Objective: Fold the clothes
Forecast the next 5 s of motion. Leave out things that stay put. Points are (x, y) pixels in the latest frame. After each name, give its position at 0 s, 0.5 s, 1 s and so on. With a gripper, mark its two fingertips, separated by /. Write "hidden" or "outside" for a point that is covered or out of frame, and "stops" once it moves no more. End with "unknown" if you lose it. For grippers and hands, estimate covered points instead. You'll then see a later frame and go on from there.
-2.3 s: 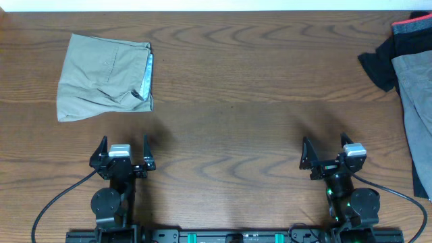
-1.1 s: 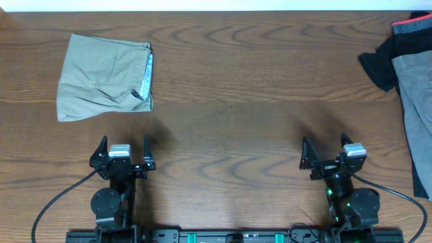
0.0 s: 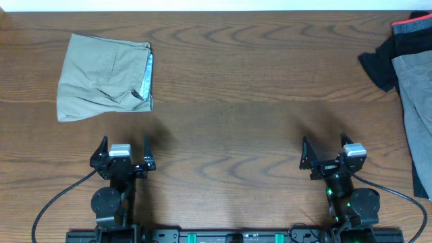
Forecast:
robot's left gripper: (110, 137)/(146, 137) (110, 137)/(146, 137) (114, 139)/(148, 135) (114, 120)/(147, 115) (125, 70)/(156, 63) (132, 67)/(164, 63) (171, 77)/(203, 81) (170, 79)/(201, 83) (169, 83)/(201, 86) stops
robot's right gripper: (305, 138)/(339, 134) (313, 135)/(348, 135) (310, 132)/(341, 130) (306, 128)/(337, 124) (299, 74)/(333, 78) (310, 66)/(342, 73) (358, 59)/(389, 73) (403, 64)/(431, 77) (396, 85)/(419, 95) (407, 91)/(427, 99) (405, 95)/(423, 102)

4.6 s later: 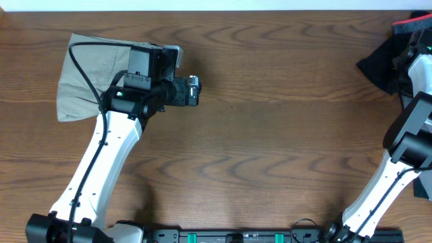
grey shorts: (419, 111) (419, 111) (420, 109) (390, 91) (300, 88) (296, 91) (295, 92) (295, 92) (294, 92) (293, 92) (287, 93)
robot's left gripper: (169, 83)/(201, 87) (169, 83)/(201, 87) (169, 83)/(201, 87) (168, 83)/(199, 86) (147, 81)/(180, 81) (163, 83)/(195, 85) (198, 84)/(216, 87) (190, 114)/(190, 114) (183, 78)/(202, 78) (205, 83)/(206, 82) (186, 78)/(187, 78)
robot's right gripper: (403, 91)/(424, 99) (407, 100)/(421, 105) (426, 91)/(426, 91) (368, 45)/(368, 45) (240, 96)/(247, 92) (262, 81)/(276, 78) (299, 85)/(315, 89) (312, 83)/(330, 90) (313, 84)/(333, 91) (313, 85)/(333, 92) (325, 89)/(346, 98)

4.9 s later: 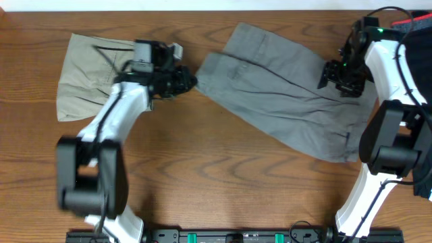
grey shorts: (292, 92) (268, 98) (263, 99) (258, 105) (252, 116) (251, 127) (252, 127) (255, 125) (259, 115) (260, 111) (259, 104)
robot's left gripper: (194, 80)/(195, 80) (173, 89)/(173, 89) (171, 89)/(172, 89) (164, 95)/(165, 95) (144, 127)/(146, 127) (139, 128)/(147, 127) (163, 108)/(168, 108) (185, 108)/(185, 108) (183, 100)/(190, 100) (185, 93)/(194, 94) (195, 101)/(195, 101)
robot's right gripper: (320, 87)/(341, 95) (327, 102)/(348, 111) (318, 112)/(323, 114) (336, 97)/(336, 97) (340, 133)/(340, 133) (327, 145)/(341, 149) (338, 85)/(339, 85) (316, 91)/(316, 91) (306, 59)/(306, 59) (332, 45)/(339, 50) (354, 57)/(365, 63)

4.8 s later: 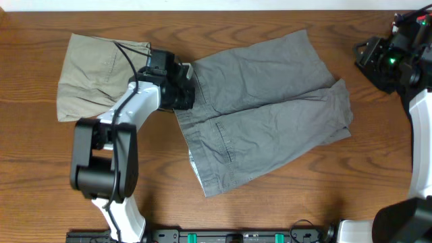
grey shorts: (260, 111) (257, 92) (253, 87) (252, 86) (252, 86) (252, 86) (252, 86) (252, 86) (254, 87) (262, 90) (267, 92)
robot's left gripper: (193, 102)/(193, 102) (196, 72)/(197, 72) (187, 66)/(194, 63) (168, 78)/(182, 77) (161, 125)/(178, 122) (162, 138)/(178, 135) (165, 132)/(181, 130) (165, 132)/(181, 130) (165, 132)/(181, 129) (172, 131)/(175, 130) (168, 141)/(181, 139)
robot's right gripper: (355, 48)/(365, 54) (347, 62)/(358, 68) (329, 97)/(346, 104) (333, 112)/(351, 121) (322, 115)/(337, 120) (316, 111)/(327, 113) (316, 114)/(327, 116) (314, 116)/(327, 117) (319, 124)/(321, 125) (338, 117)/(338, 117) (343, 132)/(343, 132)

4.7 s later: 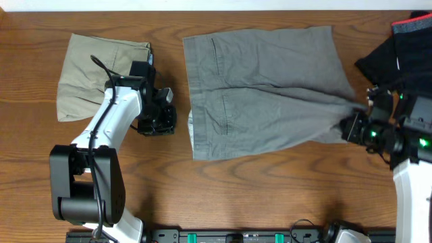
grey shorts: (266, 92) (268, 93) (270, 94) (270, 97) (268, 105) (271, 109) (268, 112) (259, 119) (251, 126) stops
robot's left gripper: (172, 133)/(174, 133) (172, 142)/(187, 140) (192, 153)/(207, 155) (200, 158)/(201, 158) (161, 162)/(162, 162) (163, 160)/(174, 158) (189, 168)/(204, 170) (198, 177)/(199, 177) (156, 169)/(156, 169) (152, 165)/(153, 165) (152, 165)/(153, 165)
robot's right gripper: (342, 124)/(342, 124) (346, 127)/(346, 127) (347, 124)/(347, 124) (346, 126)/(346, 126) (355, 149)/(357, 150) (351, 144)/(366, 155) (350, 131)/(364, 141) (350, 131)/(364, 141) (341, 139)/(353, 148) (334, 153)/(342, 158) (336, 125)/(336, 125)

